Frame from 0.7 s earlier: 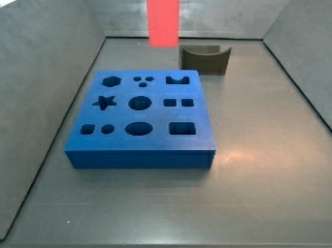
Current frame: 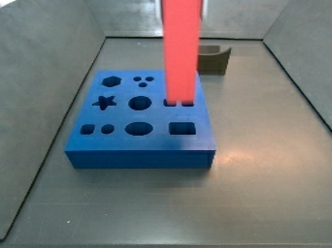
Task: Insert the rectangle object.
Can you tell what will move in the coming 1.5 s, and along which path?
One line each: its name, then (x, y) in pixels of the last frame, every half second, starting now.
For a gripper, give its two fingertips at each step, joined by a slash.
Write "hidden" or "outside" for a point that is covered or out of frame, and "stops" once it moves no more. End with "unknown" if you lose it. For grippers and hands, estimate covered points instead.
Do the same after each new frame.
red rectangular block: (181, 43) (181, 68) (193, 80) (184, 86)
robot gripper: (160, 22)/(203, 21) (161, 58)/(202, 56) (173, 70)/(214, 68) (165, 78)/(205, 77)

